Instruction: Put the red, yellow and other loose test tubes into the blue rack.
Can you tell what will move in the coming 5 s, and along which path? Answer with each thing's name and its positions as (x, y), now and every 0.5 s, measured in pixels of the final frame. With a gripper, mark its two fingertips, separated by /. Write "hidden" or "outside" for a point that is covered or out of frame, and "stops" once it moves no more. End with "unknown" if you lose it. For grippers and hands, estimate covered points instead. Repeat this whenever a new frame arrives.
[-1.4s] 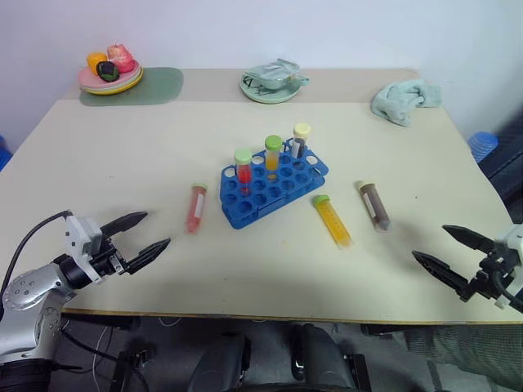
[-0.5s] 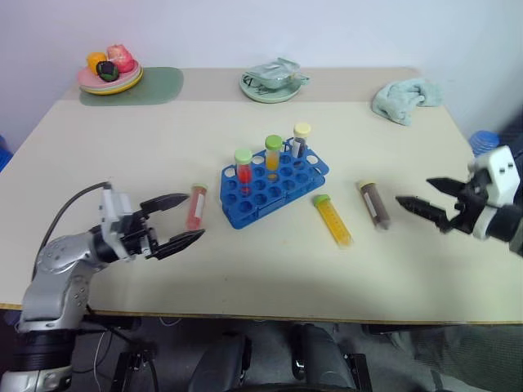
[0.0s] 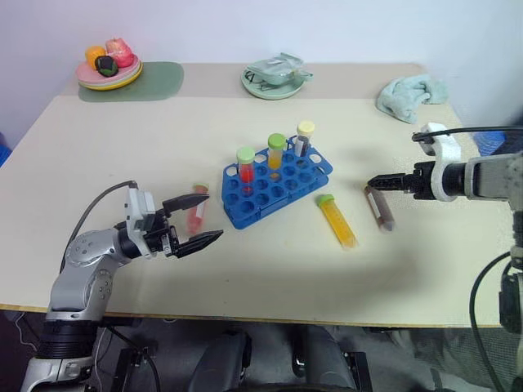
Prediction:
brown test tube with cream cap: (379, 206) (360, 187) (341, 167) (322, 142) (317, 143) (312, 143) (311, 146) (309, 152) (308, 157) stops
yellow test tube with green cap: (337, 221) (338, 219) (339, 218) (340, 215) (335, 214) (331, 213) (345, 210) (370, 207) (395, 203) (414, 206) (429, 210)
red test tube with pale green cap: (197, 209) (196, 209) (195, 208) (194, 208) (190, 209) stops
left gripper: (210, 196)/(224, 231) (211, 194)/(226, 229) (213, 192)/(228, 227) (212, 189)/(229, 224) (211, 189)/(228, 224) (209, 189)/(227, 224) (215, 189)/(231, 223) (224, 189)/(239, 224) (233, 189)/(247, 225) (233, 192)/(247, 227) (230, 194)/(245, 229)
right gripper: (372, 185)/(368, 182) (353, 164)/(346, 167) (333, 144)/(324, 153) (322, 117)/(306, 125) (322, 120)/(306, 123) (321, 123)/(306, 122) (336, 135)/(324, 133) (360, 156)/(352, 151) (385, 176)/(381, 169) (390, 185)/(386, 179) (396, 189)/(391, 186)

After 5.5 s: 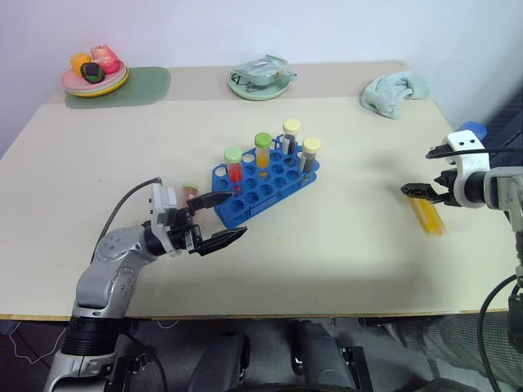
yellow test tube with green cap: (426, 210) (426, 209) (421, 209) (377, 189) (298, 165) (280, 154) (279, 157) (279, 166) (279, 173) (282, 173) (285, 172)
left gripper: (233, 193)/(248, 228) (235, 207)/(242, 247) (237, 212)/(239, 255) (234, 210)/(237, 253) (216, 203)/(225, 241) (200, 195)/(215, 228) (196, 191)/(214, 223) (174, 176)/(200, 197) (147, 167)/(182, 175) (169, 172)/(190, 185) (190, 177)/(199, 194)
right gripper: (405, 193)/(400, 189) (404, 197)/(398, 197) (406, 198)/(401, 200) (368, 173)/(359, 185) (299, 145)/(283, 158) (286, 136)/(268, 142) (287, 143)/(270, 146) (299, 148)/(278, 165) (321, 158)/(299, 191) (321, 167)/(308, 207) (320, 176)/(317, 224)

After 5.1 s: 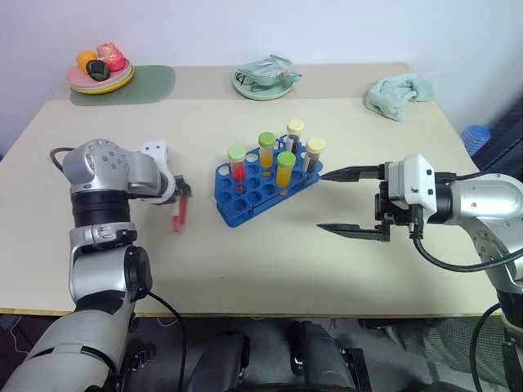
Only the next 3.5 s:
red test tube with pale green cap: (180, 208) (205, 194) (230, 180) (250, 168) (262, 171) (265, 177) (264, 181) (262, 187)
left gripper: (185, 183)/(190, 194) (208, 168)/(218, 179) (232, 153)/(245, 164) (251, 146)/(264, 152) (264, 151)/(276, 159) (268, 158)/(280, 167) (243, 171)/(258, 185) (200, 191)/(221, 213)
right gripper: (320, 176)/(316, 225) (325, 175)/(316, 218) (331, 173)/(315, 210) (338, 187)/(317, 220) (343, 194)/(319, 225) (342, 194)/(317, 223) (349, 200)/(324, 229) (366, 209)/(341, 237)

